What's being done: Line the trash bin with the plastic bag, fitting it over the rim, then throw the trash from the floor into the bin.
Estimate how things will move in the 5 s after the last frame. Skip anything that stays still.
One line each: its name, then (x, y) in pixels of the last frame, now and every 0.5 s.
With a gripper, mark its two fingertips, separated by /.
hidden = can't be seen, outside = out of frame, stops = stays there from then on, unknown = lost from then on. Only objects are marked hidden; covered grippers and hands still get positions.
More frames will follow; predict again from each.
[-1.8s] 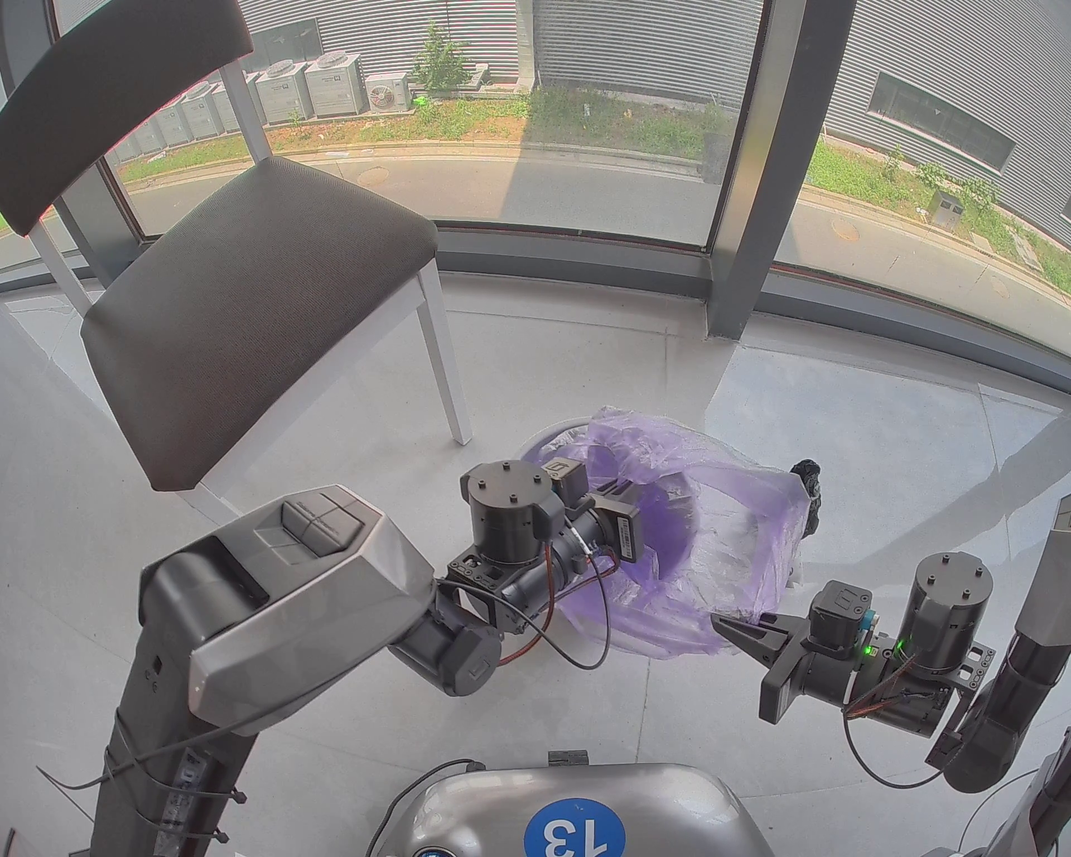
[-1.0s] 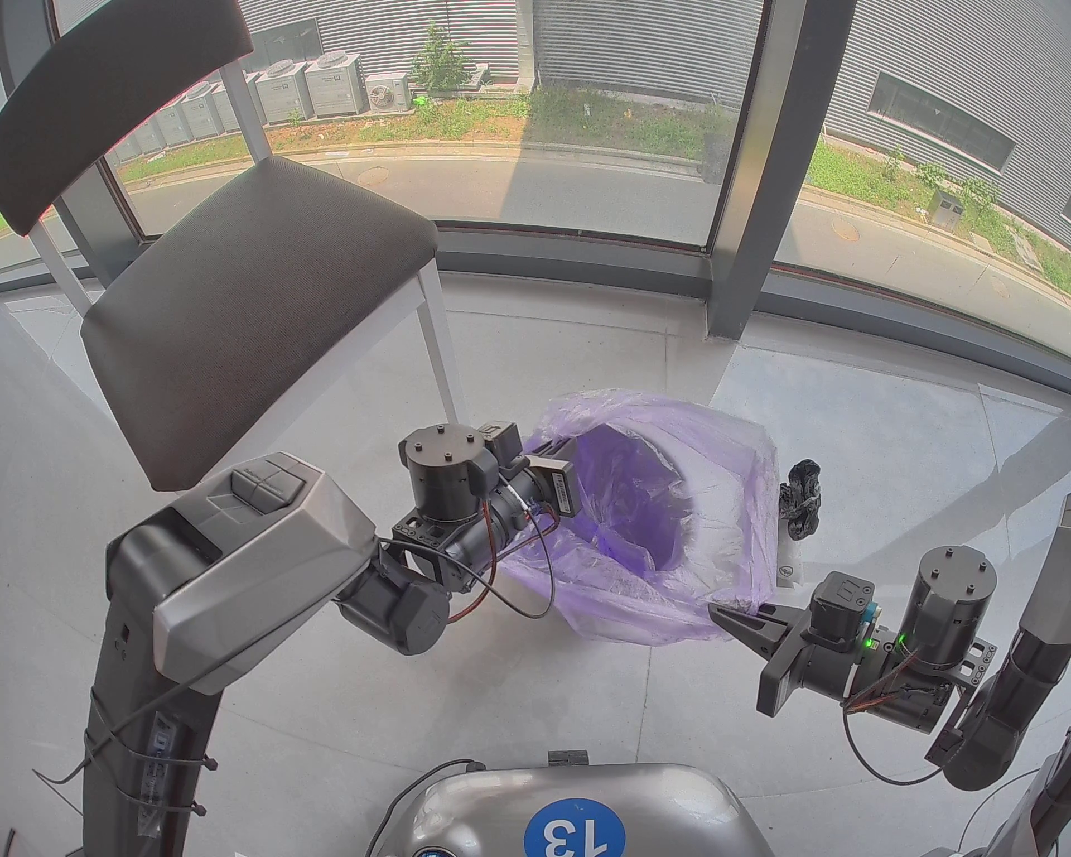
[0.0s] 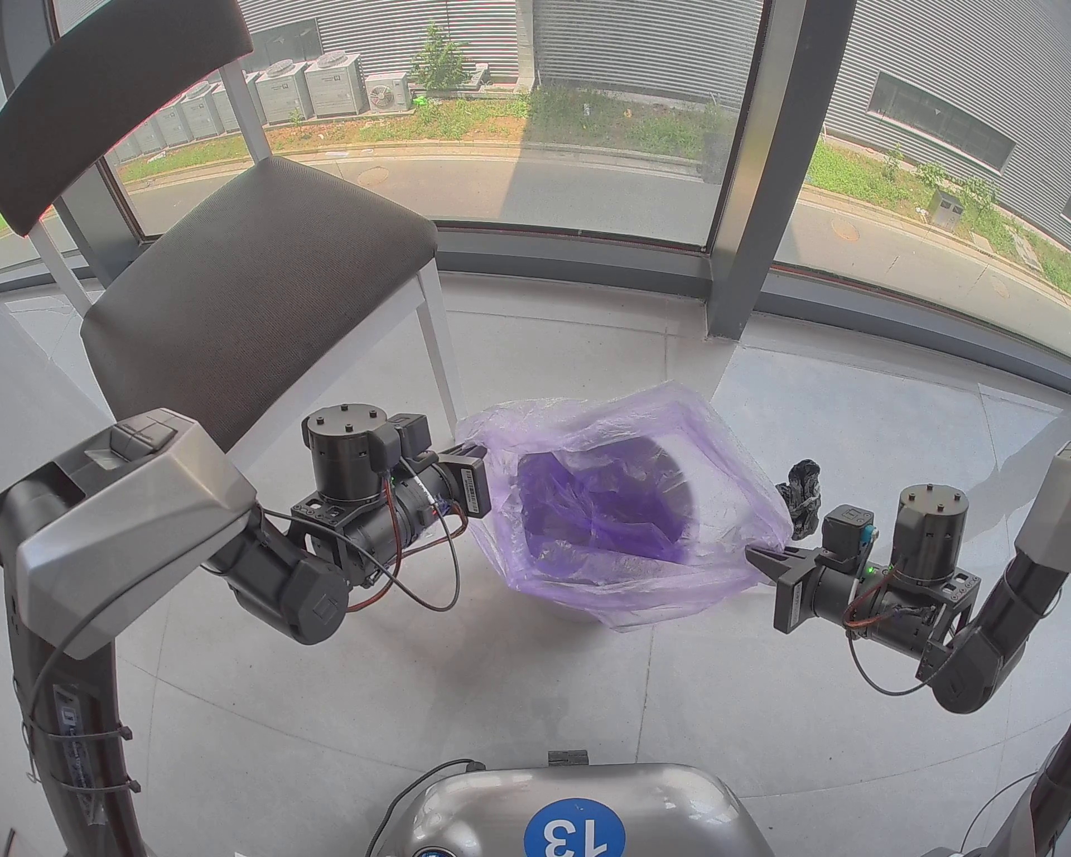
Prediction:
purple plastic bag: (619, 505) (618, 494) (618, 492) (616, 507) (617, 516) (617, 525) (615, 525) (611, 521) (615, 538) (618, 548) (614, 529)
robot's left gripper: (481, 449)/(485, 449) (452, 446)/(457, 447) (447, 470)/(451, 471) (440, 507)/(444, 508) (434, 521)/(439, 521) (427, 529)/(432, 530) (439, 520)/(443, 522) (447, 511)/(451, 512) (430, 553)/(434, 554) (430, 568)/(434, 570) (439, 526)/(443, 527)
robot's right gripper: (748, 552)/(751, 550) (777, 497)/(780, 496) (789, 503)/(792, 502) (795, 531)/(798, 530) (800, 544)/(803, 543) (808, 553)/(811, 552) (795, 549)/(798, 548) (773, 532)/(776, 531) (795, 567)/(798, 566) (802, 589)/(805, 588) (777, 538)/(781, 537)

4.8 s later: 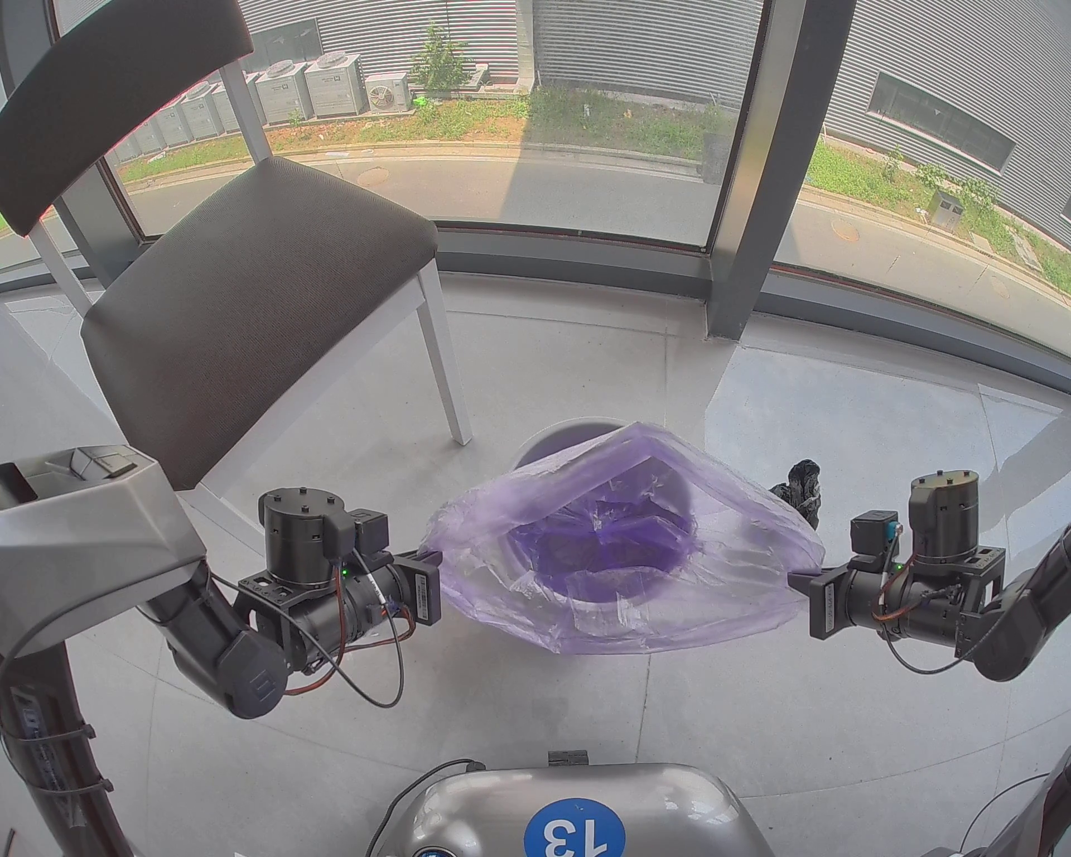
purple plastic bag: (618, 544) (609, 507) (615, 511) (610, 525) (607, 526) (603, 518) (599, 510) (597, 503) (597, 496) stops
robot's left gripper: (438, 554)/(442, 555) (431, 505)/(435, 506) (446, 509)/(450, 510) (434, 500)/(437, 501) (449, 497)/(452, 497) (454, 484)/(458, 484) (453, 462)/(457, 462) (446, 461)/(450, 461) (439, 458)/(443, 457) (446, 453)/(450, 452) (449, 441)/(452, 440)
robot's right gripper: (788, 573)/(791, 572) (782, 512)/(785, 512) (788, 543)/(791, 542) (769, 549)/(772, 548) (743, 571)/(746, 570) (728, 584)/(731, 584) (716, 554)/(719, 554) (723, 524)/(726, 524) (734, 512)/(737, 513) stops

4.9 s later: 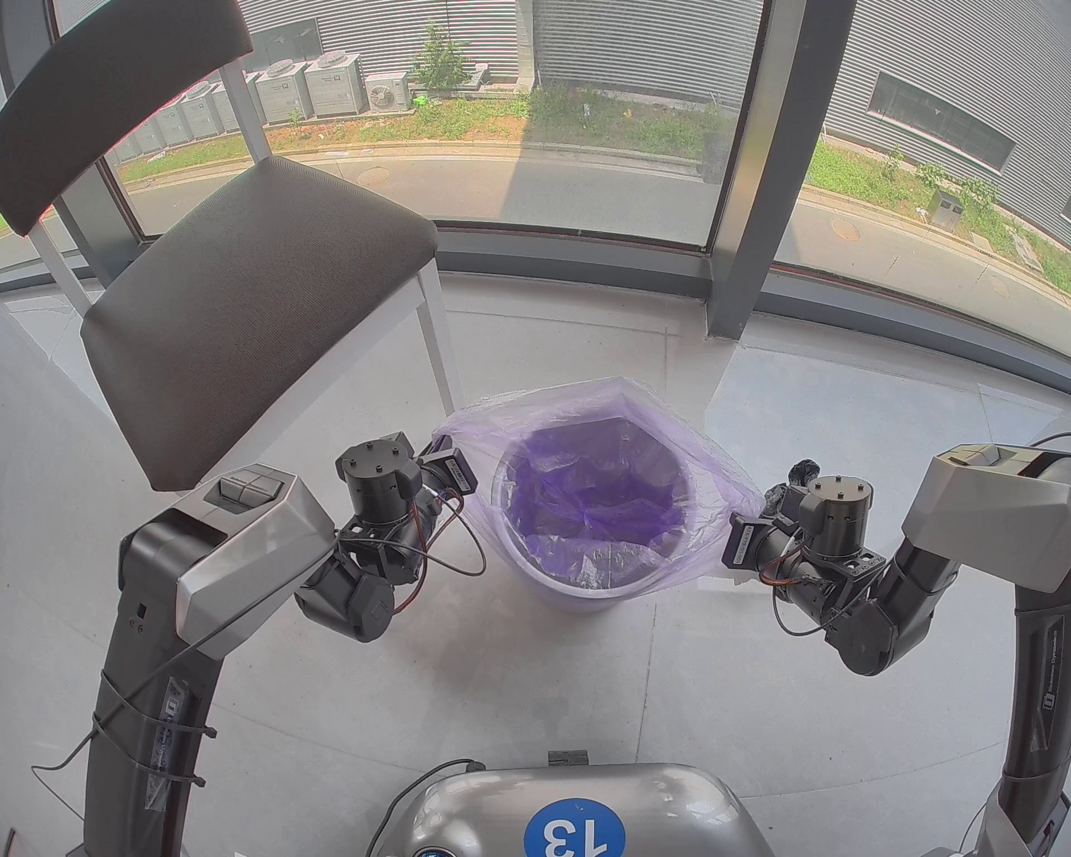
purple plastic bag: (597, 490) (597, 493) (597, 495) (596, 497) (596, 497) (596, 497) (596, 499) (597, 504) (597, 517) stops
robot's left gripper: (447, 440)/(451, 440) (445, 441)/(456, 438) (393, 449)/(461, 435) (372, 460)/(442, 458) (366, 450)/(439, 451) (372, 457)/(445, 459) (387, 458)/(458, 453) (398, 474)/(465, 465) (402, 489)/(469, 481) (400, 485)/(466, 476) (394, 483)/(459, 474)
robot's right gripper: (733, 516)/(736, 516) (733, 517)/(737, 517) (733, 518)/(736, 518) (733, 521)/(736, 522) (708, 539)/(775, 539) (728, 532)/(796, 530) (724, 538)/(790, 537) (715, 548)/(780, 547) (701, 564)/(765, 561) stops

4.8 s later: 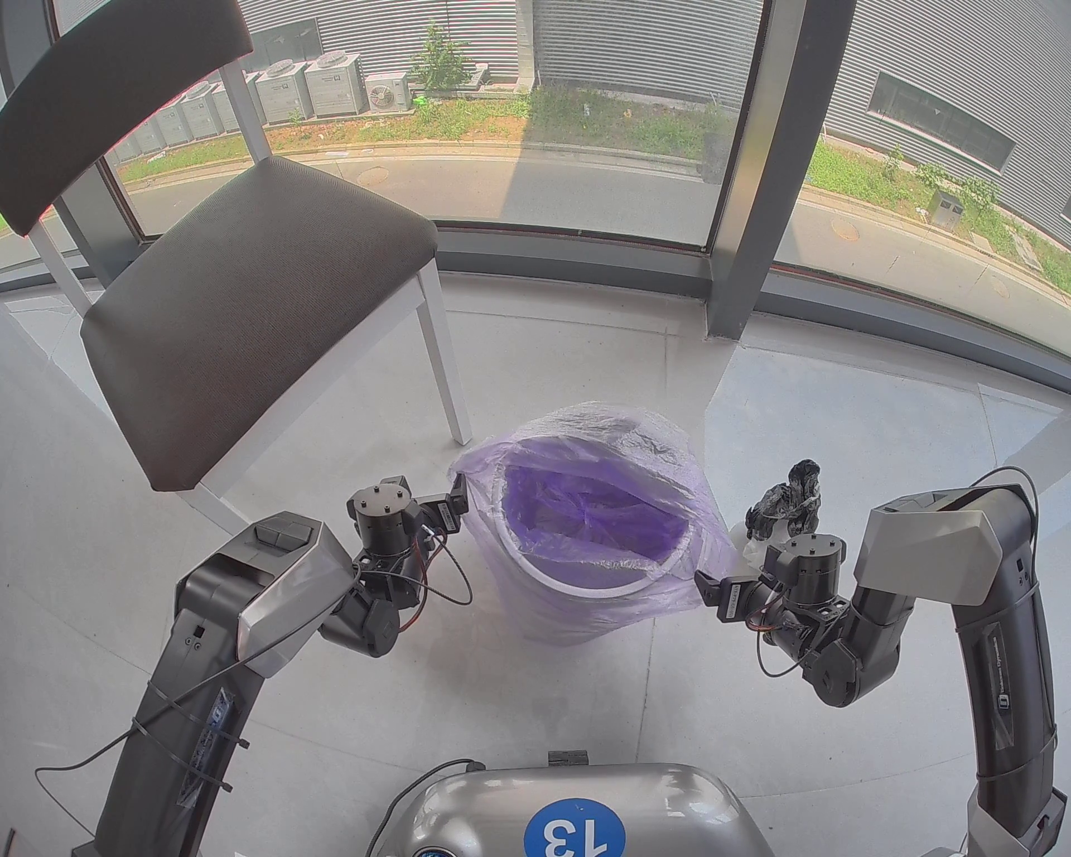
robot's left gripper: (397, 487)/(463, 478) (386, 473)/(451, 462) (394, 475)/(461, 464) (394, 480)/(463, 473) (423, 507)/(490, 501) (416, 511)/(483, 504) (415, 507)/(481, 500) (417, 507)/(484, 500) (415, 504)/(482, 496) (410, 513)/(477, 511) (397, 497)/(468, 501)
robot's right gripper: (699, 571)/(763, 570) (710, 564)/(772, 564) (700, 572)/(765, 568) (696, 567)/(766, 559) (695, 561)/(766, 552) (715, 564)/(783, 557) (701, 562)/(765, 561) (681, 572)/(743, 575) (676, 593)/(736, 593) (701, 580)/(763, 574) (695, 572)/(764, 556)

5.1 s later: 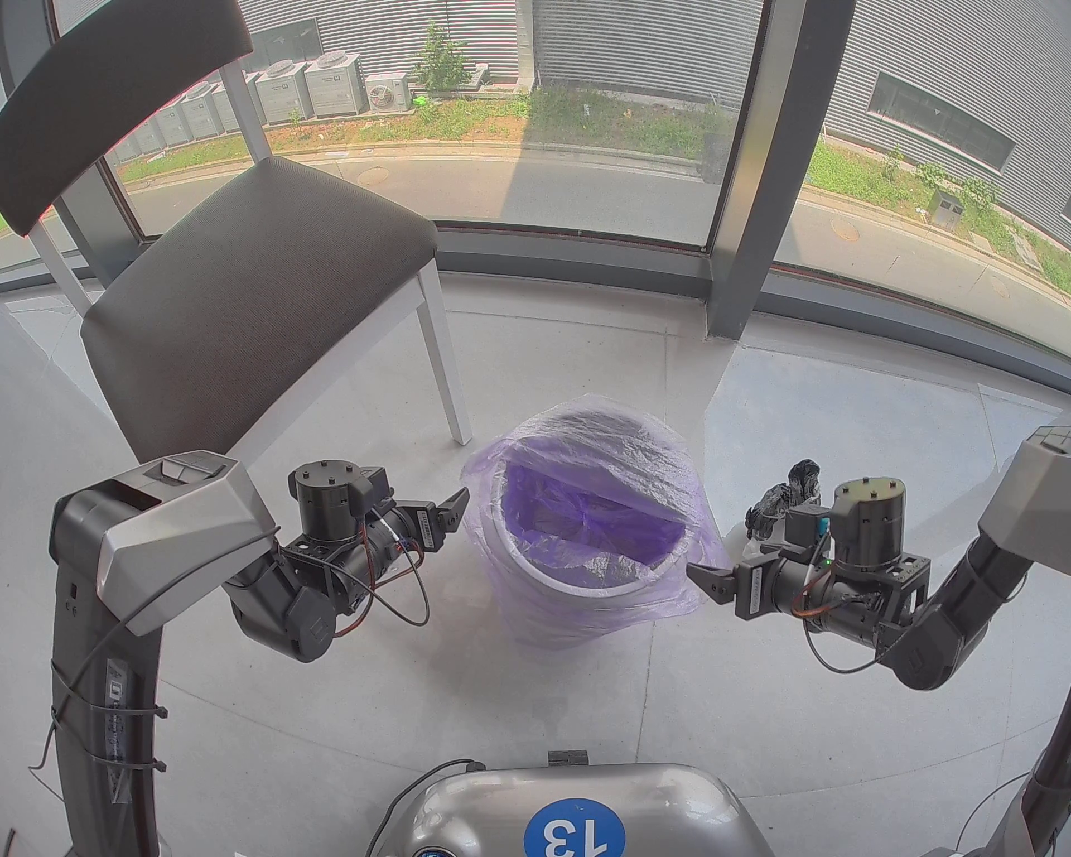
purple plastic bag: (592, 521) (592, 521) (591, 521) (591, 521) (589, 520) (587, 519) (586, 515) (586, 504) (587, 493) stops
robot's left gripper: (395, 492)/(466, 496) (383, 464)/(457, 472) (377, 459)/(452, 468) (371, 456)/(446, 468) stops
robot's right gripper: (686, 560)/(757, 543) (627, 478)/(709, 444) (615, 471)/(690, 415) (612, 513)/(675, 450) (608, 510)/(669, 450) (636, 488)/(647, 478) (661, 446)/(664, 443) (673, 398)/(676, 397) (663, 368)/(666, 367) (661, 350)/(665, 349) (659, 350)/(663, 349)

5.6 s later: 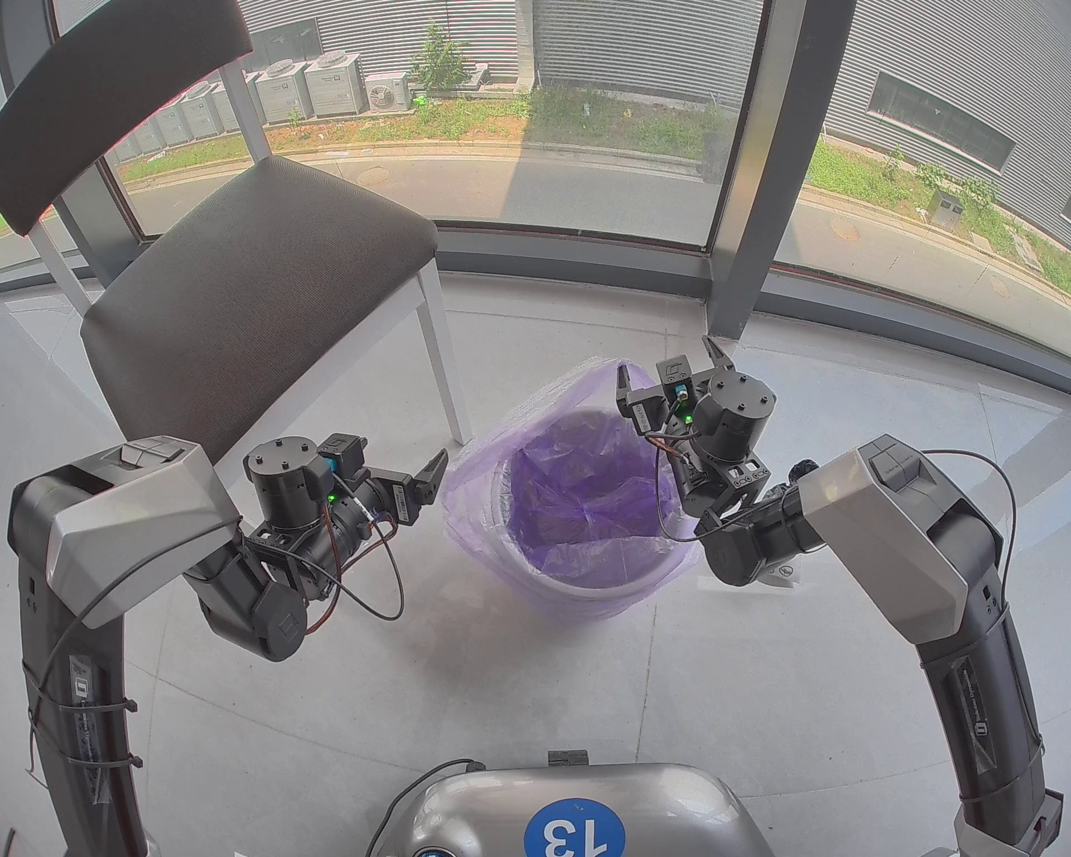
robot's left gripper: (370, 445)/(446, 459) (369, 444)/(445, 459) (370, 444)/(446, 458) (369, 444)/(445, 458) (370, 444)/(446, 460) (415, 433)/(492, 453) (483, 403)/(561, 425) (508, 402)/(582, 426) (500, 407)/(571, 431) (490, 407)/(559, 429) (468, 393)/(537, 411)
robot's right gripper: (623, 364)/(701, 341) (635, 365)/(711, 343) (643, 343)/(719, 329) (635, 382)/(710, 365) (642, 417)/(719, 394) (665, 432)/(743, 406) (674, 432)/(752, 406) (663, 411)/(739, 387) (659, 414)/(735, 390) (659, 408)/(734, 387) (666, 407)/(740, 388)

